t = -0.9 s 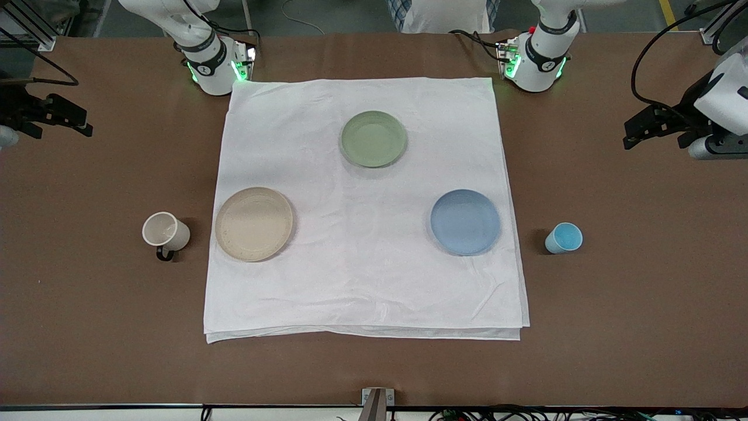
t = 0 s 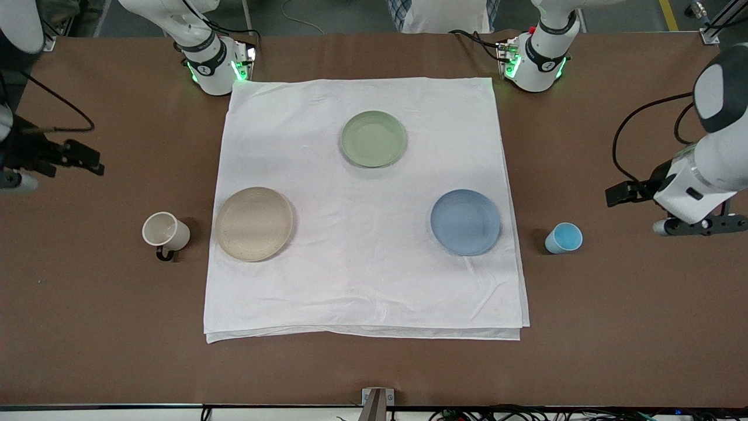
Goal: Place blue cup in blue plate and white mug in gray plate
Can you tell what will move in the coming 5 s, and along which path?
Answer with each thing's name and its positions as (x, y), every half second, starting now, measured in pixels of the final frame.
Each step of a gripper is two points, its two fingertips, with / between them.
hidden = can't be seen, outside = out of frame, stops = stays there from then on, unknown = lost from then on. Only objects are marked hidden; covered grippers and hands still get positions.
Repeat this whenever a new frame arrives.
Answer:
white mug with black handle: (166, 233) (166, 233) (166, 233) (170, 230) (209, 217) (249, 207) stops
blue cup: (563, 239) (563, 239) (563, 239) (565, 239) (534, 230) (491, 216) (468, 217) stops
robot's left gripper: (608, 205)/(650, 202) (577, 227)/(612, 224) (565, 236)/(591, 233) (572, 238)/(577, 237) (557, 237)/(558, 237) (499, 216)/(500, 216) (477, 215)/(479, 214) (476, 226)/(499, 220) (578, 226)/(620, 217) (638, 165)/(692, 161) (646, 137)/(699, 135)
robot's right gripper: (59, 177)/(103, 175) (113, 249)/(148, 249) (147, 252)/(176, 253) (162, 248)/(173, 248) (194, 234)/(200, 235) (247, 222)/(253, 223) (236, 226)/(254, 230) (170, 224)/(206, 226) (89, 216)/(128, 215) (83, 210)/(124, 208) (56, 157)/(100, 155)

